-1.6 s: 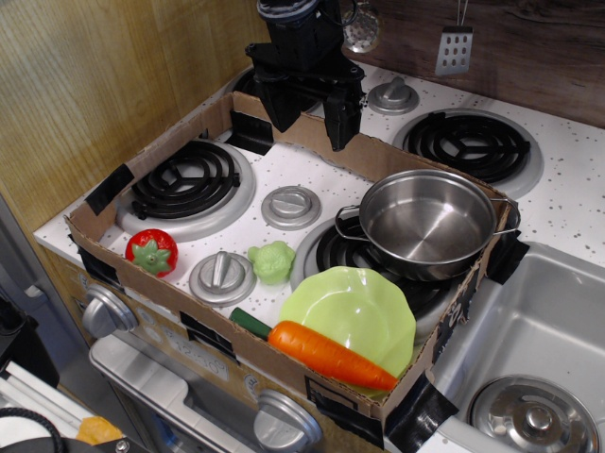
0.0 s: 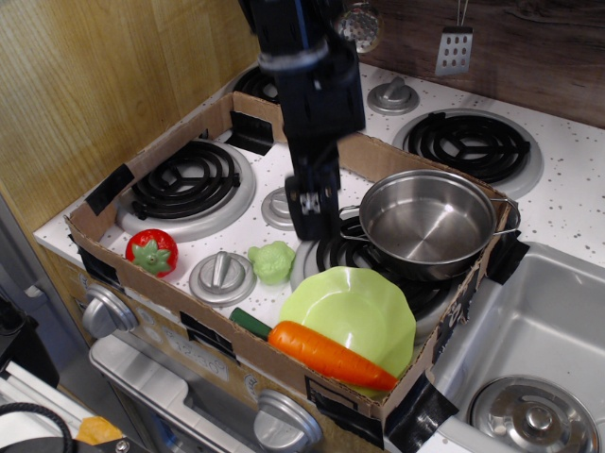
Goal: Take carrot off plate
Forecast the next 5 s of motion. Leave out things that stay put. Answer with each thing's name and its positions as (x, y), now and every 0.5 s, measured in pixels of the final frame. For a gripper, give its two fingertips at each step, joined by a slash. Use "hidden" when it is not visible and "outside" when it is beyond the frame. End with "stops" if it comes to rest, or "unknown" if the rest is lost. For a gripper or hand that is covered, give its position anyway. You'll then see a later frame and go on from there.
orange toy carrot with green stem: (318, 351) (318, 351) (318, 351) (318, 351) (318, 351) (318, 351) (316, 351) (318, 344) (325, 327) (323, 228) (299, 153)
black robot gripper: (312, 207)/(318, 239) (334, 244)/(328, 282) (344, 272)/(327, 315) (335, 288)/(308, 334) (326, 304)/(288, 353) (327, 294)/(290, 342) (317, 318)/(287, 360) (309, 329)/(288, 368) (311, 310)/(294, 346) (312, 209)/(294, 241) (293, 136)/(273, 164)

